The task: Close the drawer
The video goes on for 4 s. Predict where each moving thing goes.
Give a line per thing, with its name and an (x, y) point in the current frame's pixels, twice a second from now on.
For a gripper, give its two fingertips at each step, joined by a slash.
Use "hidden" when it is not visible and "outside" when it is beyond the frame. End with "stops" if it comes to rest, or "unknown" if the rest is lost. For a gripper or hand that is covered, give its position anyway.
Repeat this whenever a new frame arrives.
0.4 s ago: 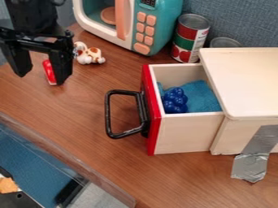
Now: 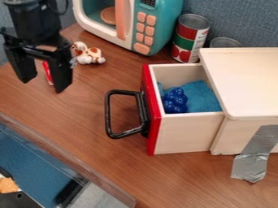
wooden drawer with red front and black handle: (183, 109) (183, 109) (183, 109) (183, 109) (183, 109) (203, 108) (227, 107) (239, 106) (241, 105)
black robot gripper: (26, 83)/(60, 92) (37, 94)/(57, 110) (48, 106)/(55, 128) (61, 113)/(62, 138) (83, 107)/(86, 132) (105, 106)/(111, 129) (128, 103)/(136, 124) (137, 99)/(148, 119) (137, 96)/(149, 116)

